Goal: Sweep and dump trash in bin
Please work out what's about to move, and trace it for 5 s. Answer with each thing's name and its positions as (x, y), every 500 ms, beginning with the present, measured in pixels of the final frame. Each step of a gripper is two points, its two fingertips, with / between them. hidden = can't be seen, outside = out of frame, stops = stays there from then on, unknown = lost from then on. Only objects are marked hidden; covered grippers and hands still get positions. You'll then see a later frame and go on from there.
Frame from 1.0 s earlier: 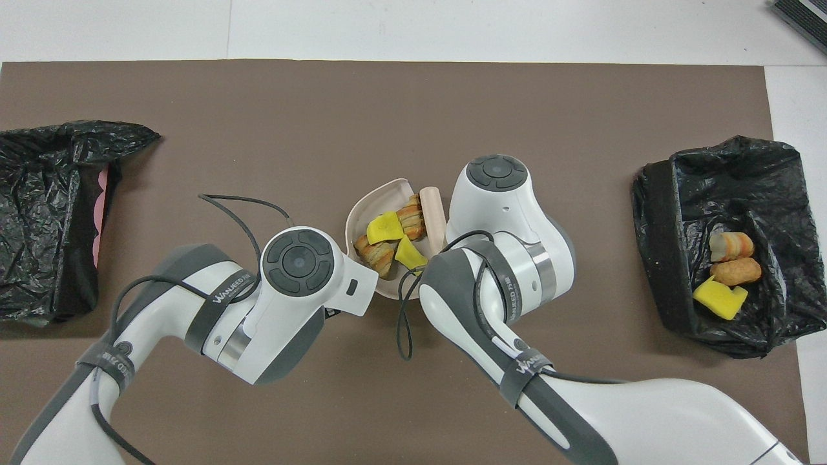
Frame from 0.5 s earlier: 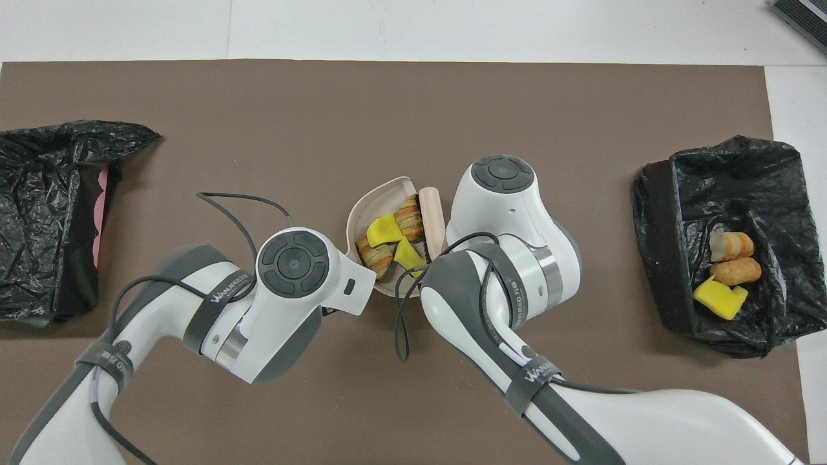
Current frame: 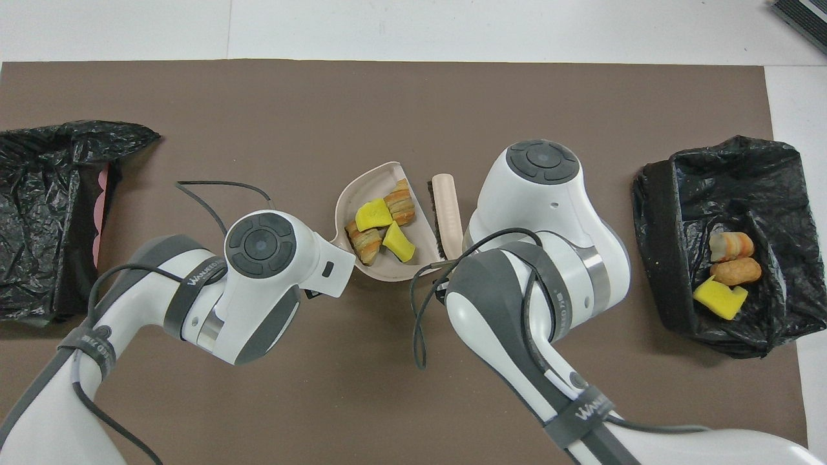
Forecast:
beige dustpan: (377, 226) (361, 200) (293, 186) (150, 191) (45, 218) (12, 225) hidden hidden hidden (42, 202) (154, 191)
beige hand brush: (452, 252) (453, 283) (434, 344) (433, 392) (423, 393) (420, 389) stops
yellow sponge piece: (373, 214) (353, 188) (288, 172) (152, 174) (52, 201) hidden hidden (19, 204) (17, 204) hidden hidden
yellow sponge piece: (399, 242) (379, 218) (311, 206) (171, 214) (71, 240) hidden hidden (6, 279) (1, 264) hidden (1, 264)
toy croissant: (401, 203) (384, 176) (325, 162) (199, 166) (91, 191) (24, 199) (20, 211) (45, 228) (43, 226) hidden hidden
toy croissant: (364, 243) (344, 216) (278, 203) (143, 212) (48, 240) hidden hidden (4, 239) (5, 235) hidden hidden
robot's left gripper: (298, 247)/(292, 232) (240, 218)/(235, 201) (155, 204)/(152, 186) (46, 216)/(47, 196) outside outside outside outside outside outside (62, 248)/(49, 231)
robot's right gripper: (479, 325)/(464, 326) (446, 392)/(431, 393) (443, 429)/(428, 429) (439, 447)/(425, 448) (432, 443)/(418, 444) (428, 428)/(400, 427) (490, 357)/(438, 345) (634, 275)/(568, 259) (719, 233)/(642, 215) (780, 225)/(699, 207) (794, 232)/(713, 212)

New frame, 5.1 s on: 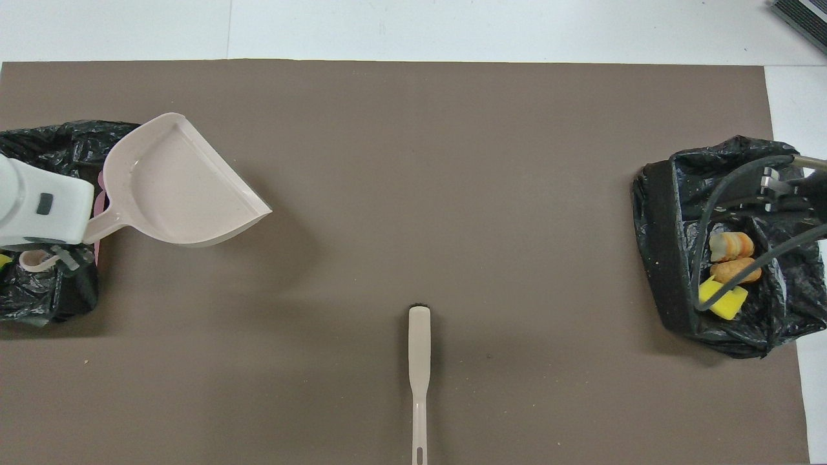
beige dustpan: (168, 190) (280, 188) (354, 187) (393, 187) (404, 184) stops
robot's left gripper: (81, 250)/(67, 233) (231, 263)/(213, 252) (337, 262)/(319, 256) (387, 255)/(370, 251) (400, 249)/(383, 247) (410, 245)/(392, 246) (391, 224)/(344, 229) (325, 199)/(273, 205) (220, 197)/(161, 193) (134, 203)/(71, 199) (101, 210)/(31, 208)

